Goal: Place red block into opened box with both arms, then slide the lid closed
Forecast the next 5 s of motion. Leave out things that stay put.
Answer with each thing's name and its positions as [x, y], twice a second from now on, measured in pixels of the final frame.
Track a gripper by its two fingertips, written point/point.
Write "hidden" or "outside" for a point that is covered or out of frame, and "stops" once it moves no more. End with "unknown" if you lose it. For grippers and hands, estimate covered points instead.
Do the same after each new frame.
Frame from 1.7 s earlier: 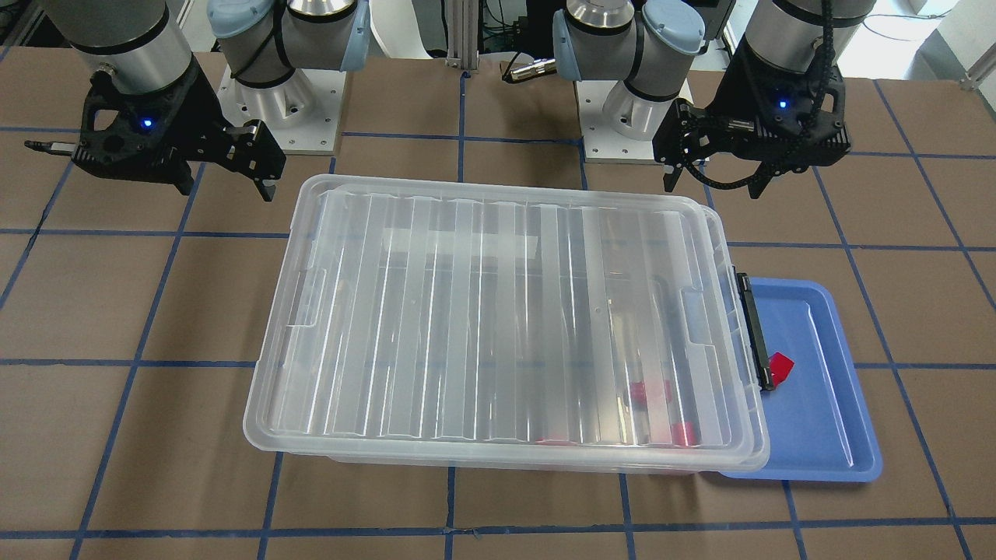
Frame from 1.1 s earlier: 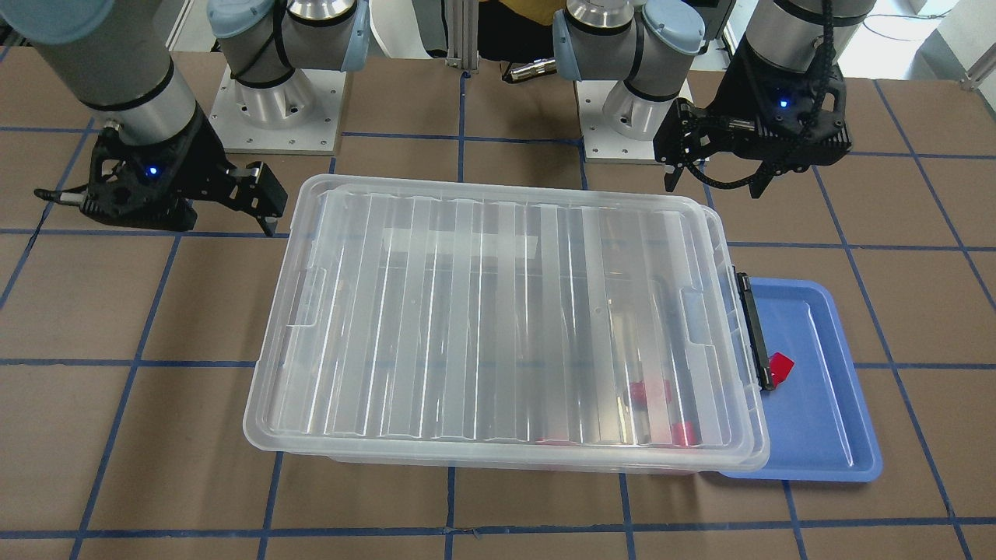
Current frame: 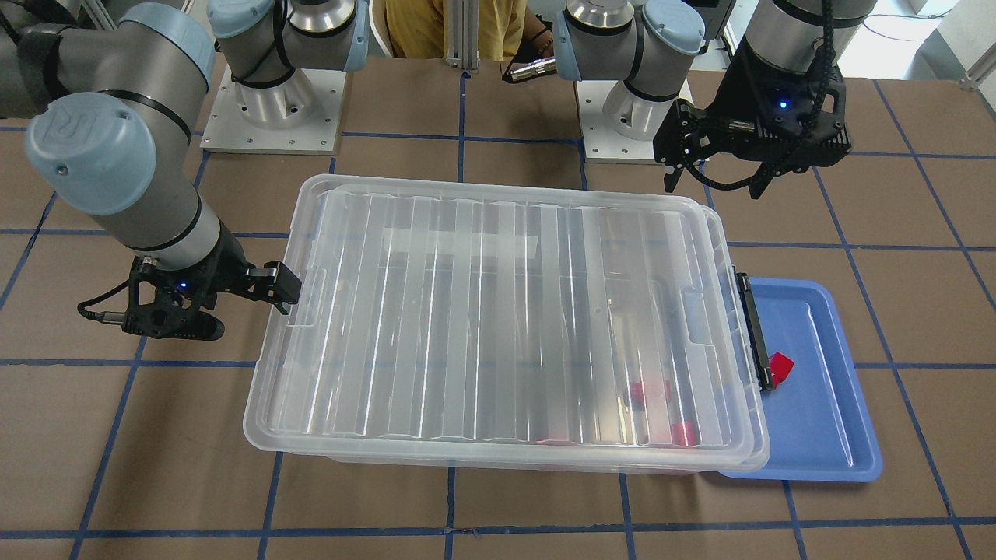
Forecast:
clear plastic lid: [506, 320] [496, 320] [486, 320] [452, 319] [419, 317] [385, 316] [364, 314] [356, 314] [348, 313] stops
robot's left gripper: [748, 194]/[670, 188] [747, 194]/[670, 188] [747, 195]/[670, 188] [747, 195]/[670, 188] [747, 194]/[670, 188] [747, 194]/[670, 188] [747, 194]/[670, 188] [748, 194]/[671, 188] [786, 211]/[710, 199] [864, 260]/[798, 240] [852, 329]/[794, 304]
robot's right gripper: [284, 307]/[216, 302] [285, 310]/[217, 306] [279, 312]/[211, 311] [242, 315]/[172, 315] [207, 315]/[136, 317] [175, 313]/[103, 317] [155, 311]/[82, 316] [149, 310]/[74, 314] [144, 308]/[69, 314] [137, 307]/[62, 312] [133, 302]/[56, 307]

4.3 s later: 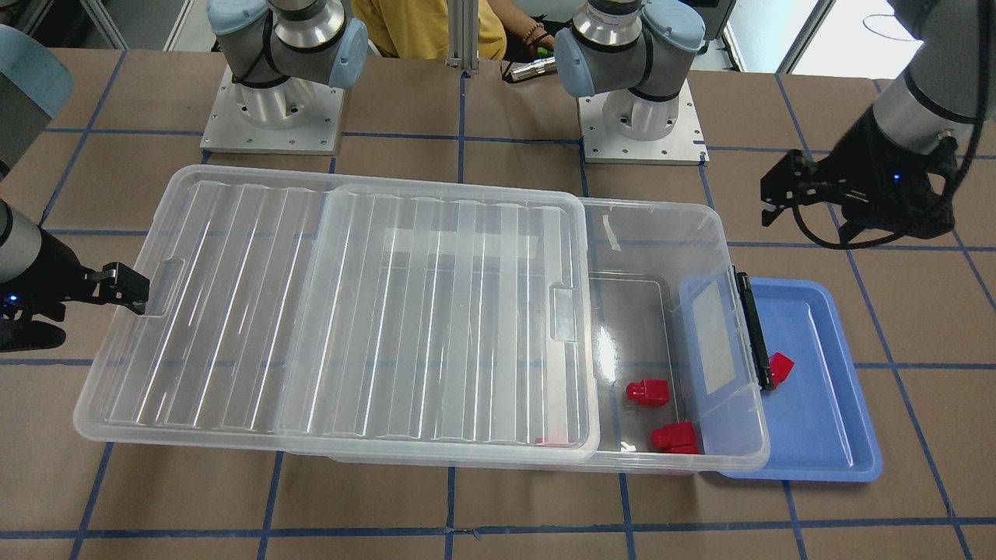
red block: [780, 369] [780, 369] [780, 369] [780, 369] [780, 369] [787, 372] [788, 371] [748, 345] [707, 320] [683, 319] [666, 328]
robot's left gripper: [834, 237]/[763, 221] [859, 304]/[798, 279] [837, 344]/[784, 319] [816, 360]/[768, 335] [800, 369]/[756, 347] [784, 372]/[761, 360] [811, 370]/[793, 361] [849, 318]/[826, 310] [725, 297]/[701, 292] [670, 318]/[649, 314] [659, 319]/[639, 317]
robot's right gripper: [139, 307]/[64, 313] [136, 306]/[61, 311] [127, 283]/[47, 287] [125, 218]/[42, 214] [177, 203]/[98, 195] [209, 204]/[132, 195] [208, 200]/[130, 190] [211, 194]/[132, 185] [221, 194]/[142, 186] stops

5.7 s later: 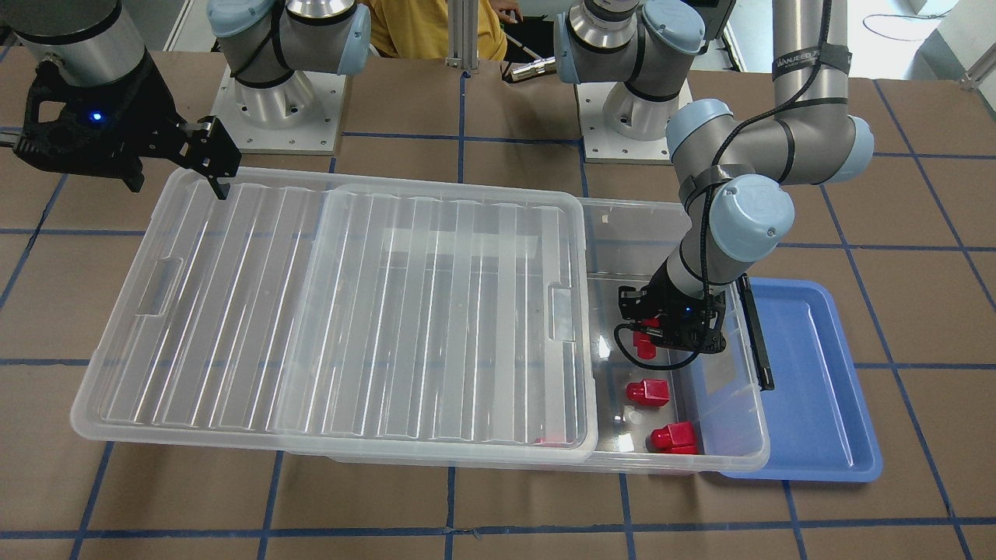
clear plastic lid: [341, 313] [341, 313] [341, 313] [341, 313] [341, 313] [341, 313] [341, 313] [341, 313] [359, 314] [382, 316] [416, 317]
robot's left gripper: [653, 328]/[632, 325] [665, 331]/[627, 326] [697, 329]/[639, 321] [734, 269]/[663, 261] [731, 216]/[655, 209] [721, 211]/[646, 203] [724, 208]/[648, 200] [737, 208]/[660, 203] stops
robot's right gripper: [222, 195]/[143, 187] [220, 195]/[140, 186] [211, 196]/[131, 185] [186, 200]/[105, 187] [117, 221]/[36, 212] [98, 257]/[21, 256] [102, 268]/[30, 267] [124, 272]/[56, 269] [144, 278]/[76, 274] [167, 284]/[100, 281] [195, 288]/[127, 288]

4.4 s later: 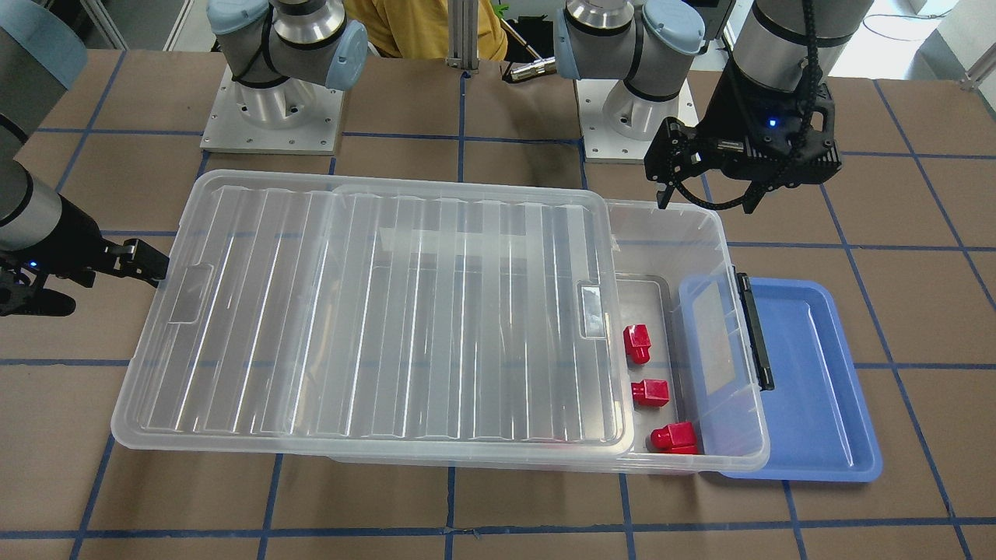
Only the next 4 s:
clear plastic lid: [377, 316] [409, 317] [452, 319] [470, 319] [483, 320] [495, 320] stops
robot's right gripper: [162, 283]/[94, 280] [190, 287]/[122, 286] [227, 294]/[159, 293] [258, 297]/[190, 297] [270, 296]/[202, 297] [255, 295]/[182, 295] [230, 232]/[148, 230] [242, 200]/[163, 193] [256, 195]/[179, 188]

